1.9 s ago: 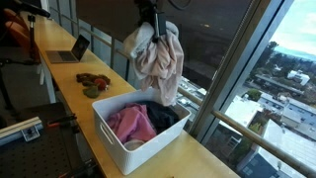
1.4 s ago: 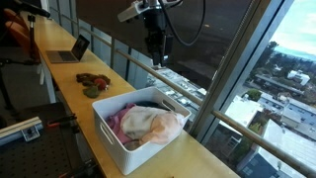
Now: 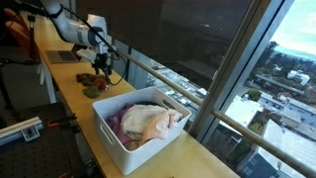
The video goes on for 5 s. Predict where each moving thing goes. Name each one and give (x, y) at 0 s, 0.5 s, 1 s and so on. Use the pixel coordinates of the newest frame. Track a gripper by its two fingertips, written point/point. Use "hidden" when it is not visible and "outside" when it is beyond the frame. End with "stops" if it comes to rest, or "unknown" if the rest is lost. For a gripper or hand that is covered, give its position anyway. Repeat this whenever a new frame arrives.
red plush radish with green leaves: (95, 88) (97, 88) (99, 88) (119, 86) (140, 83) (150, 89) (155, 100) (159, 109) stops
gripper: (107, 80)/(98, 75) (108, 84)/(99, 80) (109, 87)/(104, 84) (118, 82)/(116, 81) (146, 78)/(144, 78) (171, 89)/(167, 87) (159, 88)/(151, 84) (123, 71)/(116, 68) (108, 76)/(100, 73) (105, 81)/(98, 77) (101, 79)/(94, 74)

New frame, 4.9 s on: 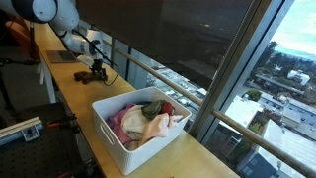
brown plush animal: (90, 77) (89, 76) (89, 76) (88, 76) (88, 76) (91, 77) (97, 78) stops
gripper: (102, 80)/(94, 75) (103, 76)/(95, 72) (102, 77)/(94, 72) (97, 79)/(89, 74) (97, 79)/(93, 77) (99, 79)/(99, 79) (118, 77)/(118, 77) (123, 70)/(122, 69) (104, 70)/(98, 67) (95, 74)/(88, 70) (97, 76)/(89, 71)

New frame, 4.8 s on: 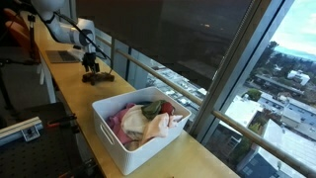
brown plush animal: (97, 78) (97, 78) (97, 78) (98, 78) (99, 79) (101, 78) (104, 77) (111, 65) (123, 60) (135, 70) (124, 95)
gripper: (96, 76)/(88, 72) (98, 76)/(90, 72) (100, 78)/(92, 73) (102, 81)/(96, 77) (99, 80)/(98, 80) (99, 80)/(98, 80) (102, 75)/(101, 75) (107, 62)/(107, 61) (119, 54)/(118, 54) (129, 63)/(129, 63) (129, 78)/(127, 76)

